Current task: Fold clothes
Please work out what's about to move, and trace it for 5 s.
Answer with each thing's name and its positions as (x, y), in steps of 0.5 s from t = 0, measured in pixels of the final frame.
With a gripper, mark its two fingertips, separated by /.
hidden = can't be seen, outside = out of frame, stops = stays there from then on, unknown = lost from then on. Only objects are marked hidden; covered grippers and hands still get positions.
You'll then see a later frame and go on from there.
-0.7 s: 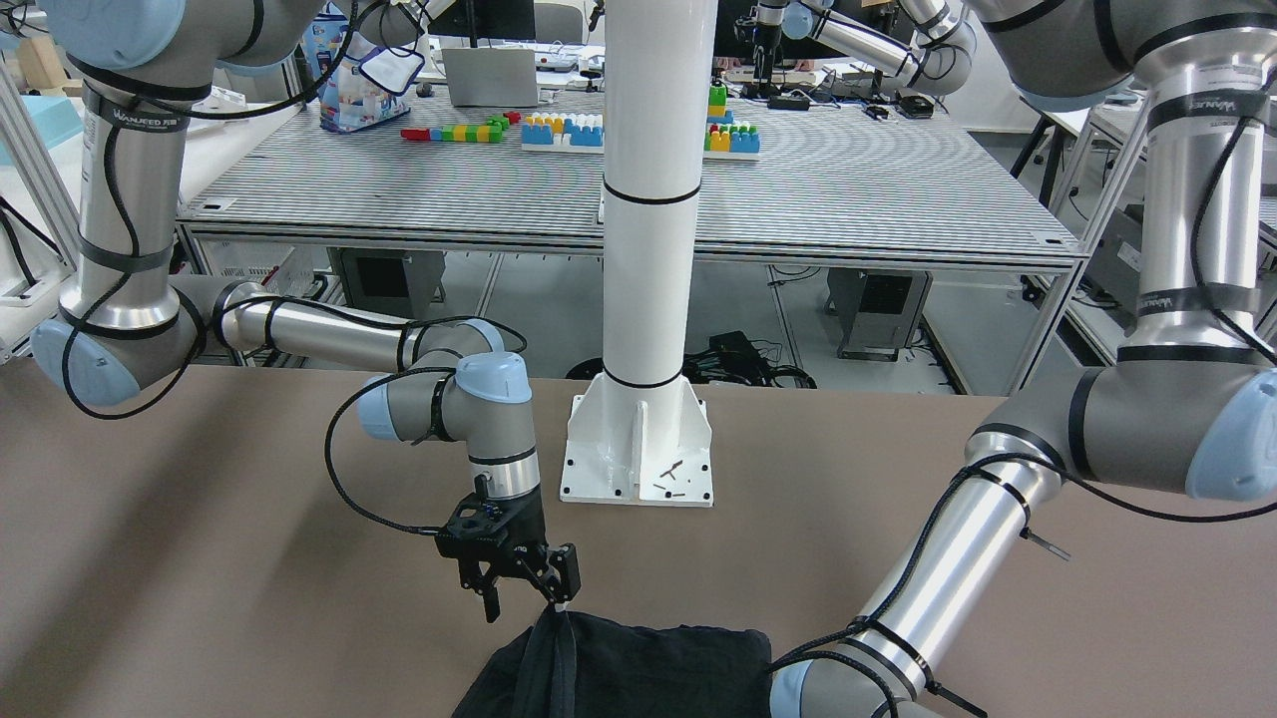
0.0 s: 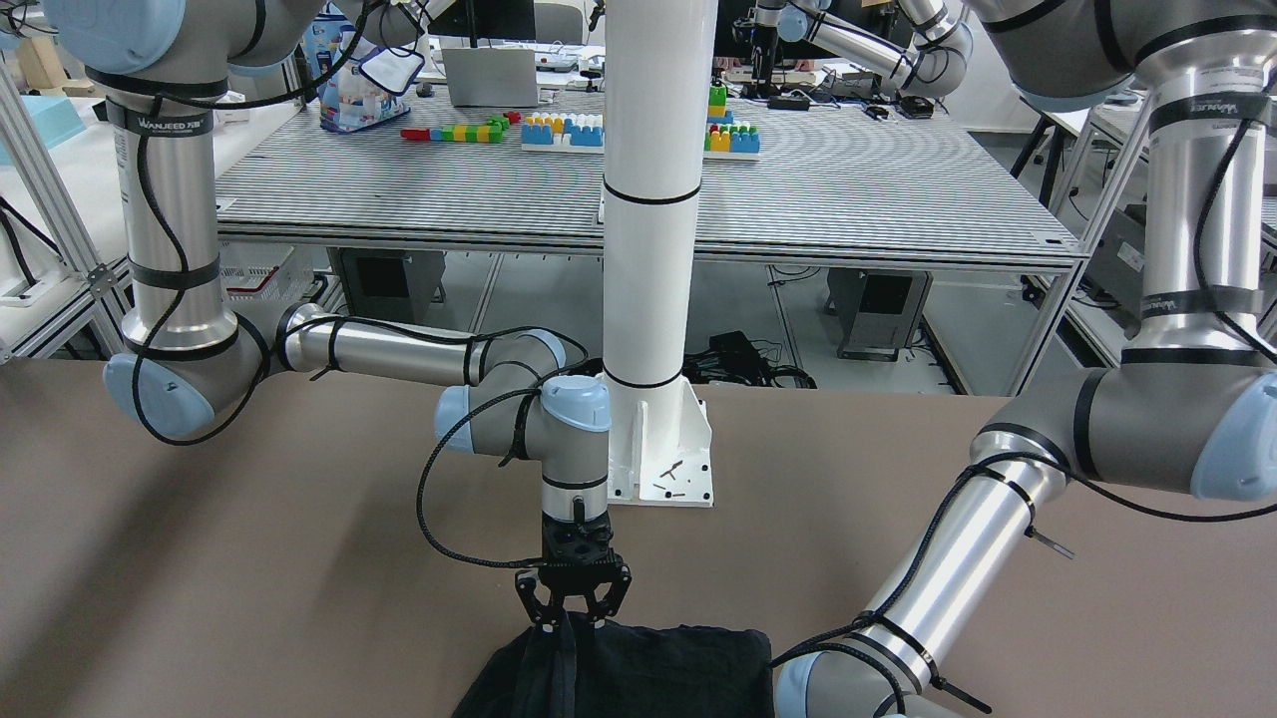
black garment: (623, 678) (622, 677) (621, 675) (613, 670) (593, 657) (581, 650) stops
left gripper: (547, 630)/(597, 626) (544, 624)/(577, 622) (541, 618)/(557, 617) (525, 609)/(539, 606) (486, 593)/(521, 584) (466, 580)/(514, 572) (473, 568)/(523, 576) (483, 567)/(525, 580) (495, 576)/(520, 584) (507, 585)/(515, 588) (514, 576)/(520, 578)

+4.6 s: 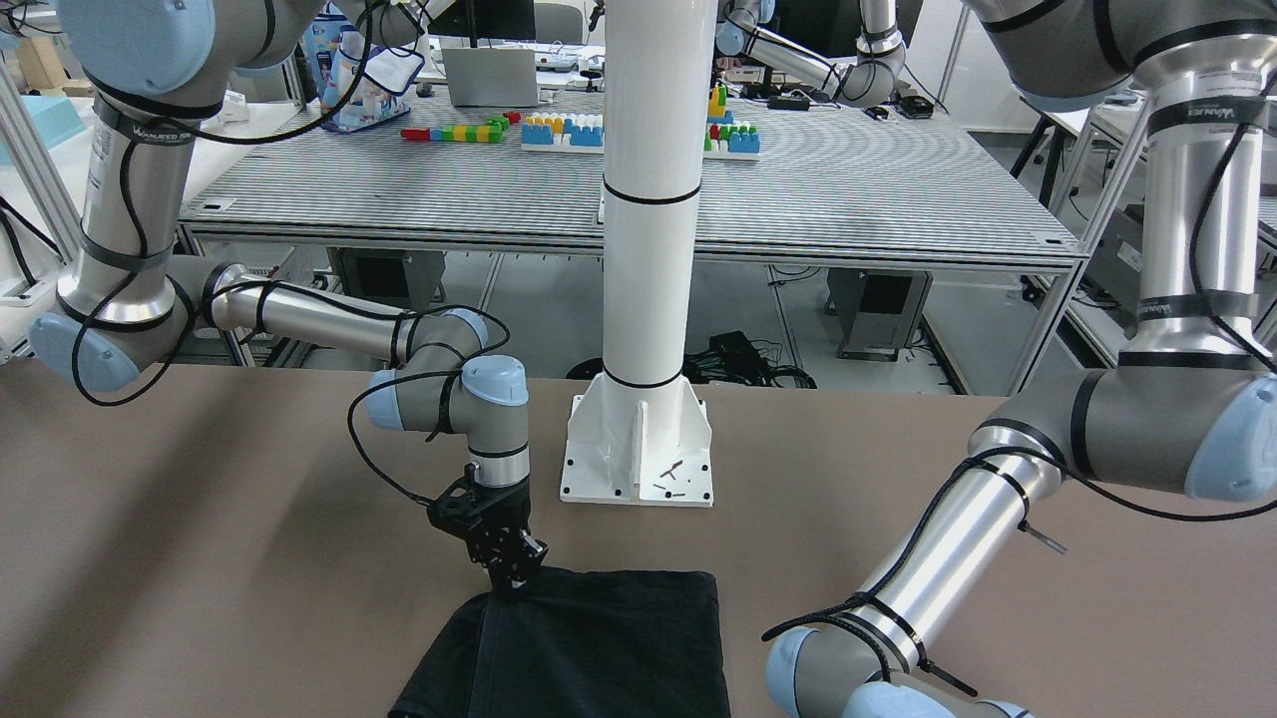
left gripper: (509, 586)/(515, 588) (515, 575)/(521, 577) (521, 563)/(527, 565) (527, 552)/(533, 554) (527, 552)/(533, 554) (527, 552)/(533, 554) (523, 561)/(530, 562) (508, 599)/(515, 599) outside outside outside
right gripper: outside outside outside (722, 599)/(763, 618) (722, 586)/(750, 600) (721, 573)/(736, 581) (716, 571)/(722, 575) (694, 609)/(702, 613) outside outside outside

